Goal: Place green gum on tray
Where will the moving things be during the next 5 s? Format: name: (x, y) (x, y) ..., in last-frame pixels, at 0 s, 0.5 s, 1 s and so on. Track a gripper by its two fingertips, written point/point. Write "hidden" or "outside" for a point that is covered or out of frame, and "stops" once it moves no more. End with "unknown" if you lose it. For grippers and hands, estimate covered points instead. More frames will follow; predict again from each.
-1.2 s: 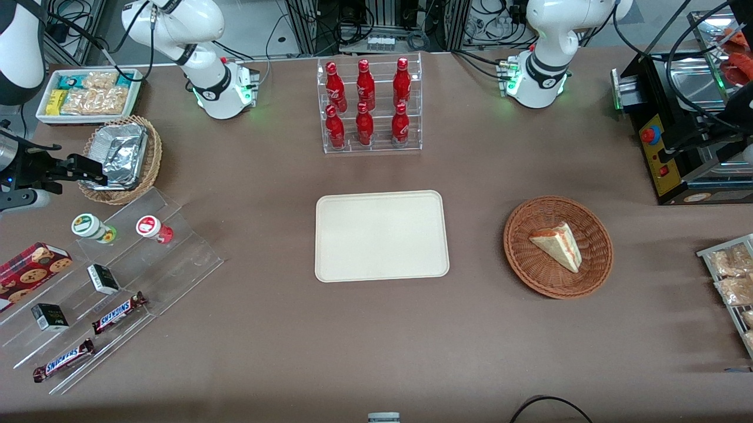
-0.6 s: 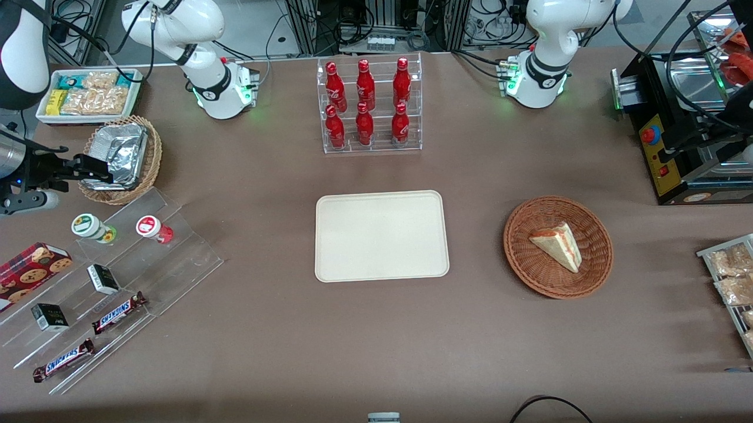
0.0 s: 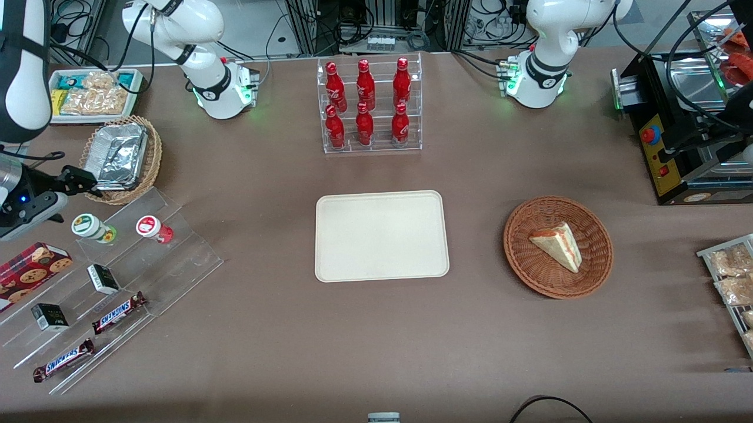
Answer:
gripper: (63, 218)/(99, 195) (58, 234)/(88, 206) (63, 236)/(93, 209) (70, 239)/(100, 213) (82, 238)/(100, 221) (78, 233)/(95, 216) (115, 226)/(134, 210) (194, 214)/(216, 203) (276, 214)/(299, 208) (338, 228)/(359, 225) (358, 234)/(378, 232)

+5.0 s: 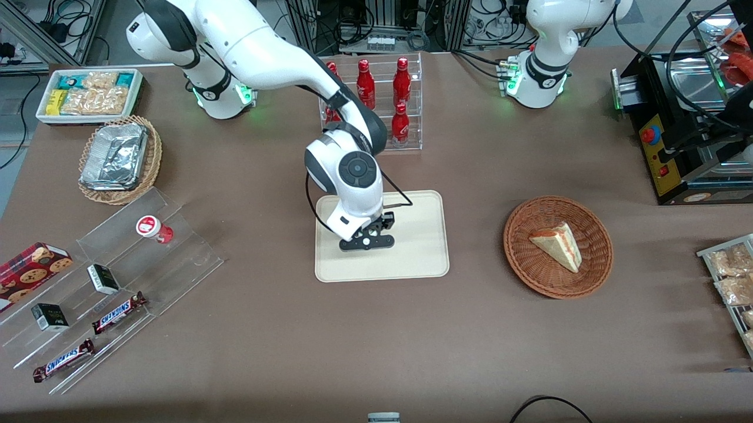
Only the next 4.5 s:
gripper: (358, 234)/(378, 232) (361, 236)/(380, 234) (358, 238)/(385, 235) (358, 239)/(388, 235) (354, 238)/(386, 232) (331, 230)/(366, 223) (293, 222)/(332, 214) (229, 218)/(271, 215) (156, 217)/(197, 216) (101, 194)/(142, 193)

